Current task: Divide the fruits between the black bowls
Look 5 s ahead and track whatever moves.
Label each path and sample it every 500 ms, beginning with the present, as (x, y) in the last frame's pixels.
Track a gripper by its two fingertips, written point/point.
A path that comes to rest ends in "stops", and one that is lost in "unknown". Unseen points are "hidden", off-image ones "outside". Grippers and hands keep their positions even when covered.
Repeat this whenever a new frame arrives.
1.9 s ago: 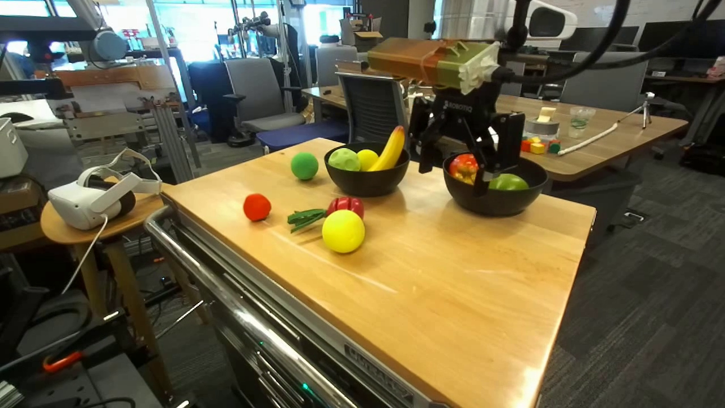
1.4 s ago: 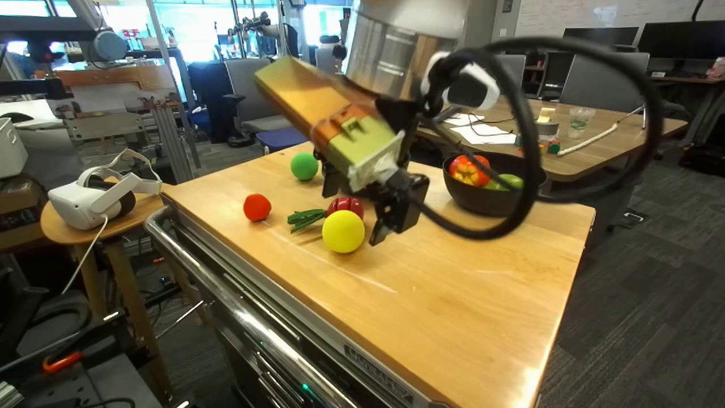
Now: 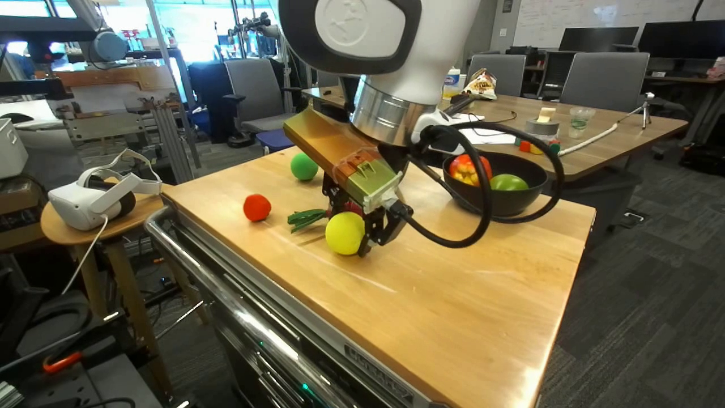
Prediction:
yellow ball: (346, 233) (386, 203) (437, 144) (480, 145) (500, 159) (510, 167) (514, 171) stops
gripper: (362, 255)/(334, 229) (393, 238)/(364, 221) (465, 139)/(430, 139) (503, 152)/(470, 154) (533, 160)/(500, 163) (541, 162)/(500, 166) (563, 130)/(499, 136) (554, 158)/(485, 143) (526, 182)/(465, 157) (513, 222)/(453, 197) (471, 251)/(424, 227)

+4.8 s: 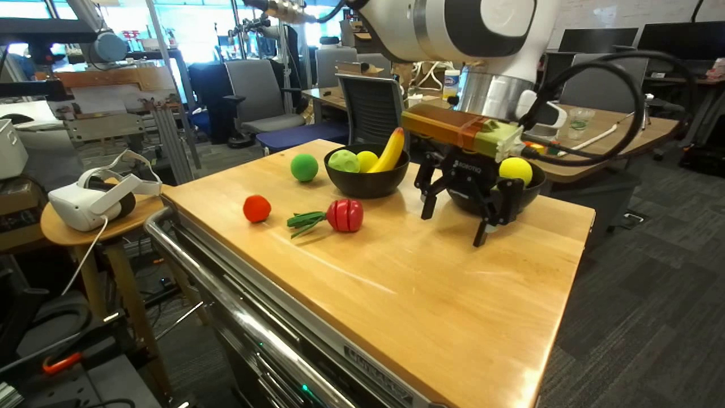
yellow toy banana: (390, 153) (390, 153) (390, 153) (390, 153) (390, 153) (390, 153) (394, 152) (404, 151) stops
pale green toy fruit: (344, 163) (344, 163) (344, 163) (344, 163) (344, 163) (345, 163) (349, 164) (358, 164) (360, 164) (359, 164) hidden
yellow toy lemon: (367, 161) (367, 161) (367, 161) (367, 161) (367, 161) (367, 161) (368, 162) hidden hidden (385, 161) (385, 161)
gripper: (478, 247)/(428, 222) (471, 250)/(424, 227) (465, 237)/(416, 218) (444, 175)/(397, 169) (422, 178)/(378, 171) (391, 192)/(359, 172) (386, 196)/(356, 177) (381, 195)/(350, 178) (380, 188)/(350, 171) (366, 206)/(340, 185) (364, 227)/(343, 202)

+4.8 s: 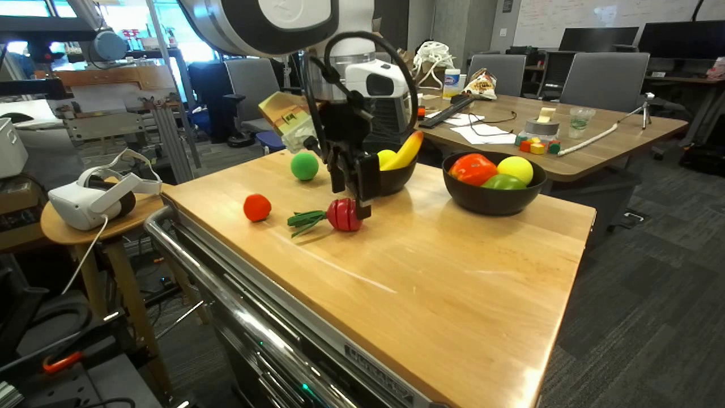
red toy radish with green leaves: (335, 215) (334, 223) (351, 191) (369, 157) (383, 131) (376, 162) (375, 168) stops
gripper: (363, 218)/(339, 194) (362, 241)/(346, 219) (370, 232)/(356, 218) (399, 130)/(378, 132) (410, 133)/(386, 135) (429, 137)/(387, 139) (436, 137)/(389, 138) (431, 173)/(385, 165) (413, 138)/(369, 130) (381, 105)/(337, 104) (330, 131)/(286, 128)

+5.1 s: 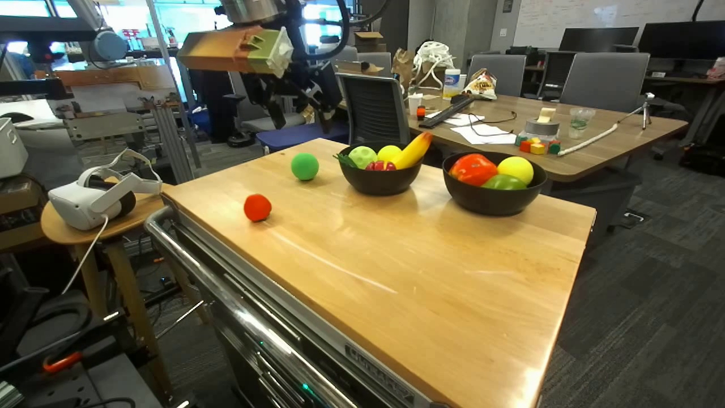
green ball: (305, 167) (305, 167) (305, 167) (307, 166) (310, 165) (313, 164) (314, 164) (316, 160) (373, 95) (420, 89) (461, 108)
gripper: (328, 132)/(283, 129) (305, 145)/(265, 139) (298, 148)/(262, 141) (312, 165)/(279, 157) (319, 161)/(287, 157) (321, 158)/(288, 158) (325, 165)/(293, 168) (329, 168)/(310, 171) (380, 106)/(360, 115) (517, 37)/(486, 54) (542, 108)/(513, 115)

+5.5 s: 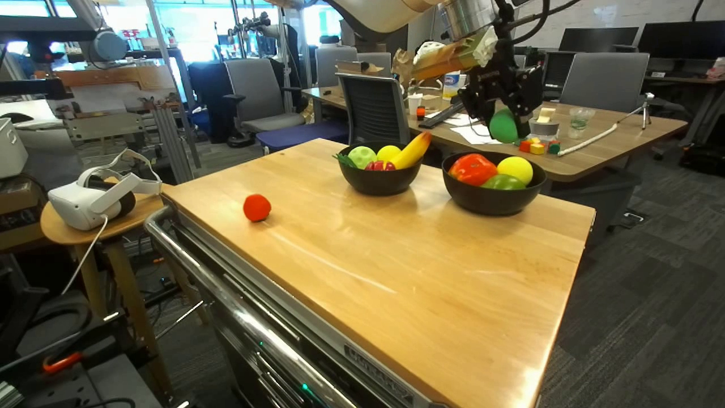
green ball: (504, 127) (491, 148) (486, 159) (470, 171) stops
gripper: (526, 137)/(499, 139) (510, 158)/(485, 158) (504, 171)/(478, 170) (509, 111)/(468, 117) (449, 40)/(412, 49) (399, 35)/(367, 45) (342, 57)/(317, 65) (309, 134)/(282, 136) (246, 157)/(215, 155) (267, 170)/(238, 162) (268, 195)/(242, 181)

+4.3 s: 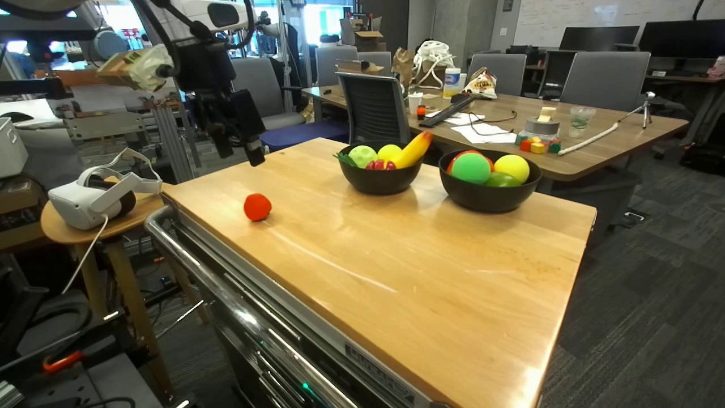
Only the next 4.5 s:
small red toy tomato: (257, 207) (257, 207) (262, 201) (270, 190) (318, 111) (377, 101) (393, 114) (384, 122) (378, 156) (378, 156)
gripper: (259, 164)/(230, 158) (270, 188)/(243, 175) (266, 207)/(242, 193) (265, 211)/(252, 203) (326, 108)/(308, 111) (397, 101)/(378, 104) (403, 118)/(385, 118) (395, 121)/(376, 121) (411, 126)/(373, 125) (444, 27)/(392, 49)

